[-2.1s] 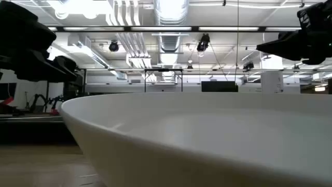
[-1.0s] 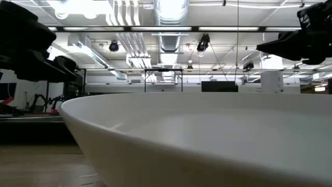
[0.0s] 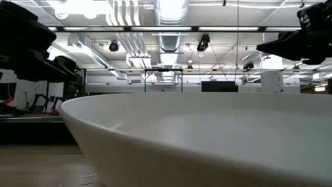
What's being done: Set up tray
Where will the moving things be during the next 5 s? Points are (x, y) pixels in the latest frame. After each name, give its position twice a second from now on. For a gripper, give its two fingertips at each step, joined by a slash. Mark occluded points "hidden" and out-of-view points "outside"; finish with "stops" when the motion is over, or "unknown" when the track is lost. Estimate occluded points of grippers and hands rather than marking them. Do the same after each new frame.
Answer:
robot's left gripper: (73, 78)/(67, 77) (73, 78)/(67, 77) (73, 78)/(67, 77) (73, 78)/(67, 77) (73, 78)/(67, 77) (73, 78)/(67, 77) (74, 77)/(67, 78) (93, 40)/(92, 40) (101, 42)/(102, 41) (121, 73)/(121, 71) (136, 83)/(136, 82)

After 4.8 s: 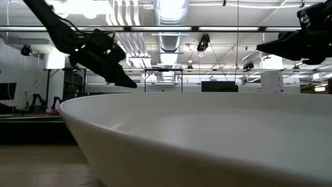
orange mug: hidden hidden hidden hidden hidden hidden hidden hidden (126, 96) (100, 86) (96, 93)
robot's left gripper: (134, 82)/(134, 81) (136, 79)/(135, 79) (133, 88)/(132, 88) (132, 88)/(132, 88) (130, 87)/(129, 87) (134, 82)/(132, 82) (139, 102)/(138, 102) (134, 96)/(134, 96) (123, 92)/(122, 92) (98, 80)/(98, 80) (87, 91)/(87, 91)

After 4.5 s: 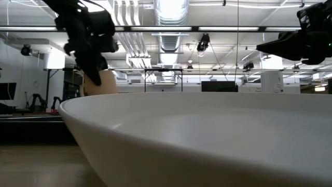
orange mug: (100, 86) (96, 93) (93, 99) (89, 105) stops
robot's left gripper: (98, 80)/(98, 80) (87, 91)/(87, 91) (89, 98)/(89, 97) (88, 98)/(86, 97) (89, 97)/(87, 96) (89, 83)/(87, 82) (106, 50)/(105, 46) (103, 28)/(100, 24) (90, 13)/(86, 8) (86, 17)/(82, 13) (76, 9)/(69, 3)

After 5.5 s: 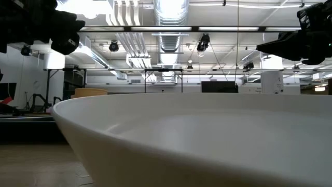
robot's left gripper: (83, 24)/(79, 20) (77, 22)/(72, 18) (71, 29)/(66, 26) (72, 35)/(67, 31) (72, 40)/(67, 37) stops
robot's right gripper: (257, 50)/(256, 49) (257, 50)/(256, 49) (257, 50)/(256, 49) (257, 50)/(256, 49) (257, 50)/(256, 49) (257, 50)/(256, 49) (258, 36)/(256, 36) (256, 19)/(255, 22) (249, 25)/(246, 29) (250, 30)/(247, 34) (248, 20)/(245, 26)

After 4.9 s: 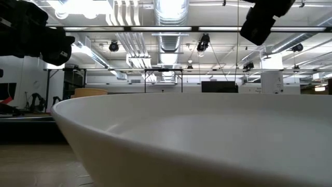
white plate: (228, 144) (228, 144) (228, 144) (228, 144) (228, 144) (229, 144) (238, 141) (224, 136) (158, 107) (104, 81) (98, 92)
robot's right gripper: (248, 22)/(245, 27) (251, 43)/(248, 47) (242, 52)/(238, 59) (244, 71)/(236, 80) (235, 87)/(229, 92) (232, 104)/(226, 106) (225, 104)/(224, 104) (218, 101)/(218, 101) (189, 89)/(189, 89) (166, 84)/(166, 84) (167, 92)/(167, 92)

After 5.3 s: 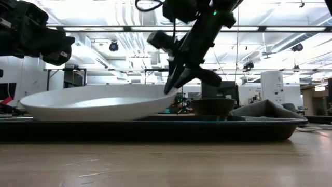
white plate: (100, 103) (74, 120) (70, 115) (80, 121) (84, 123) stops
robot's right gripper: (166, 96)/(166, 96) (151, 121)/(151, 121) (145, 112)/(145, 112) (155, 118)/(157, 119) (149, 113)/(159, 117) (150, 93)/(160, 98) (169, 83)/(176, 88) (186, 88)/(192, 90) (191, 90)/(195, 92) (195, 104)/(198, 104) (197, 107)/(199, 107)

